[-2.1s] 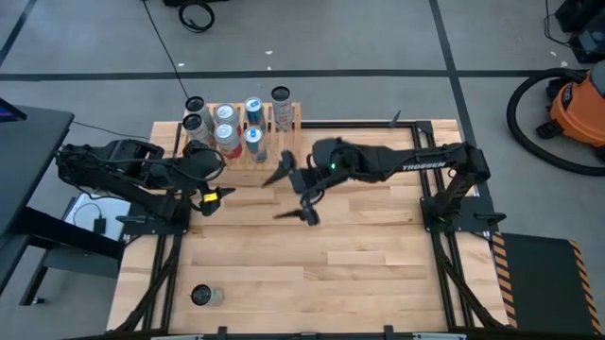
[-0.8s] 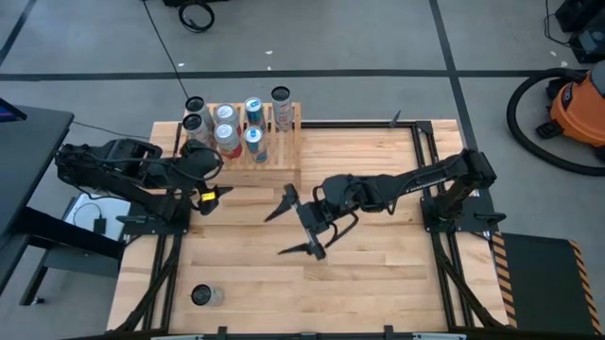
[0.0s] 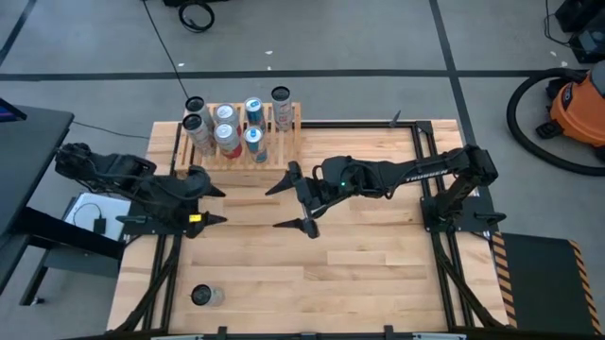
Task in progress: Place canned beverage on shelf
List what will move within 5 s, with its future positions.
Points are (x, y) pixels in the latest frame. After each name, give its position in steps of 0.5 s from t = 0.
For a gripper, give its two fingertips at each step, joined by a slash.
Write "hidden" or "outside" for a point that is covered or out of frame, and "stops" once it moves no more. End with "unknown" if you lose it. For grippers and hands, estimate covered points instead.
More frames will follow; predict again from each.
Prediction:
robot's left gripper: (224, 196)/(227, 219) (227, 194)/(228, 218) (226, 192)/(229, 214) (218, 194)/(224, 217) (212, 210)/(220, 234) (202, 240)/(210, 266) (199, 265)/(207, 290) (199, 283)/(208, 308) (202, 283)/(210, 309) (204, 280)/(212, 306) (206, 280)/(213, 307)

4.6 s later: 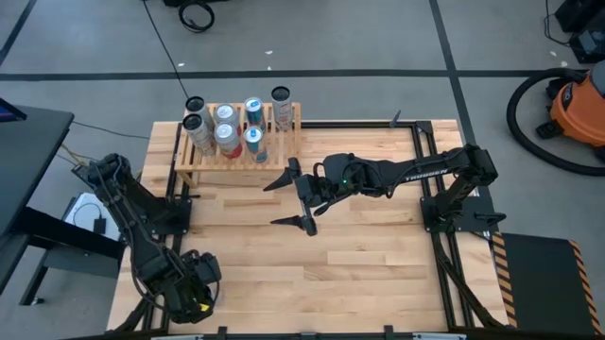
silver can with black lid: (207, 296) (207, 296) (207, 296) (207, 296) (207, 296) (207, 295) (211, 292) (221, 279) (232, 266) (243, 257) (254, 248)
robot's left gripper: (207, 279)/(214, 305) (205, 281)/(213, 307) (201, 282)/(209, 308) (201, 279)/(208, 300) (201, 279)/(207, 299) (203, 279)/(208, 296) (205, 277)/(209, 295) (220, 267)/(224, 285) (226, 253)/(230, 271) (239, 244)/(242, 262) (254, 237)/(255, 256)
robot's right gripper: (270, 223)/(264, 191) (270, 223)/(264, 191) (270, 223)/(264, 191) (270, 223)/(264, 191) (270, 223)/(264, 191) (270, 223)/(264, 191) (270, 223)/(264, 191) (267, 217)/(262, 184) (275, 239)/(265, 210) (267, 259)/(257, 233) (259, 260)/(248, 234)

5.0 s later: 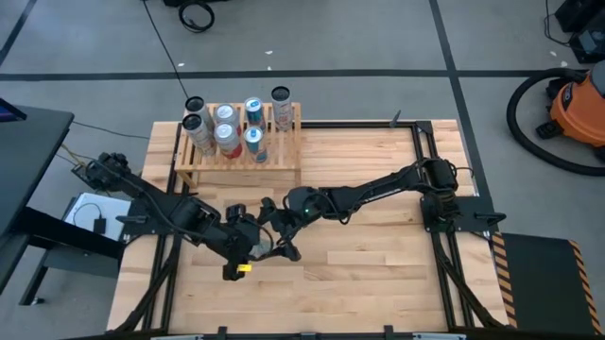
silver can with black lid: (254, 248) (257, 245) (259, 243) (258, 237) (258, 223) (263, 181) (273, 141) (289, 142) (286, 147) (288, 143) (289, 140)
robot's left gripper: (254, 237)/(255, 256) (261, 234)/(261, 254) (261, 234)/(259, 254) (257, 228)/(256, 252) (250, 223)/(249, 247) (230, 215)/(229, 239) (223, 212)/(220, 237) stops
robot's right gripper: (259, 260)/(248, 234) (262, 260)/(252, 238) (261, 257)/(253, 240) (256, 248)/(251, 229) (256, 243)/(252, 225) (259, 186)/(260, 166) (267, 149)/(269, 131) (283, 148)/(285, 130) (281, 152)/(282, 135) (282, 145)/(282, 128) (283, 145)/(284, 128)

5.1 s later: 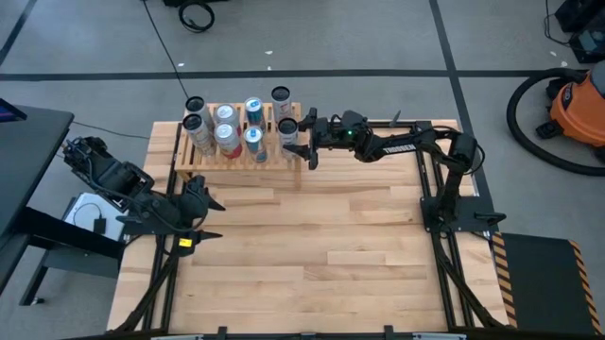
robot's left gripper: (224, 211)/(222, 236) (224, 211)/(221, 236) (224, 211)/(222, 236) (225, 207)/(223, 233) (224, 207)/(221, 232) (205, 200)/(196, 225) (220, 237)/(205, 259) (231, 247)/(218, 267) (233, 244)/(222, 264) stops
robot's right gripper: (283, 145)/(284, 127) (282, 142)/(284, 123) (282, 142)/(284, 123) (289, 137)/(290, 115) (305, 122)/(303, 105) (370, 170)/(356, 145) (376, 199)/(363, 176) (382, 223)/(369, 201) (379, 227)/(366, 207) stops

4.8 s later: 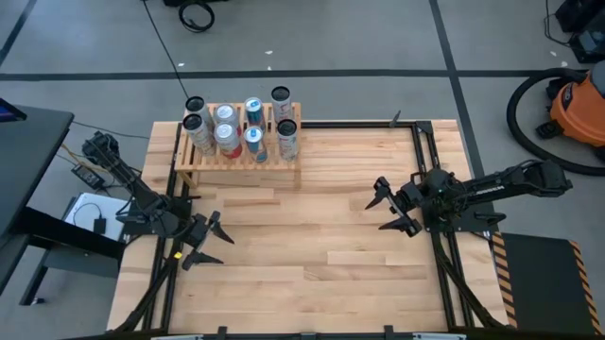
robot's left gripper: (233, 244)/(223, 263) (233, 244)/(222, 263) (230, 241)/(217, 260) (228, 239)/(215, 258) (221, 232)/(206, 250) stops
robot's right gripper: (379, 227)/(365, 208) (389, 224)/(375, 203) (414, 218)/(399, 195) (432, 215)/(418, 191) (453, 216)/(440, 190) (467, 217)/(454, 190) stops

